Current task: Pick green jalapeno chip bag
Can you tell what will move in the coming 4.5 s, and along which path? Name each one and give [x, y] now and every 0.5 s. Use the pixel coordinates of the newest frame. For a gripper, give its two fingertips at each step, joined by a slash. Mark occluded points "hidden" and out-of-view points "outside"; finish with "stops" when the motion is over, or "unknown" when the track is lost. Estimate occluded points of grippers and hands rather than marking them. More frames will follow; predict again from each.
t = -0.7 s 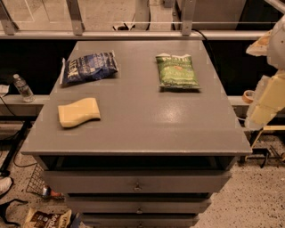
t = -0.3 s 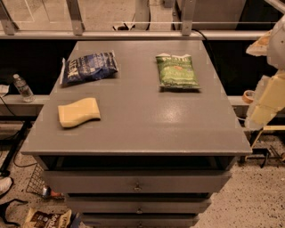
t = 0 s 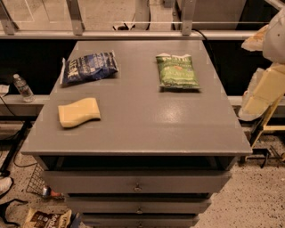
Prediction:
robot gripper: [243, 118]/[244, 105] [220, 90]/[223, 80] [205, 80]/[208, 72] [195, 82]/[199, 74] [187, 87]/[192, 78] [181, 89]/[187, 78] [174, 90]/[181, 79] [171, 89]/[177, 80] [178, 80]/[181, 75] [184, 73]/[186, 69]

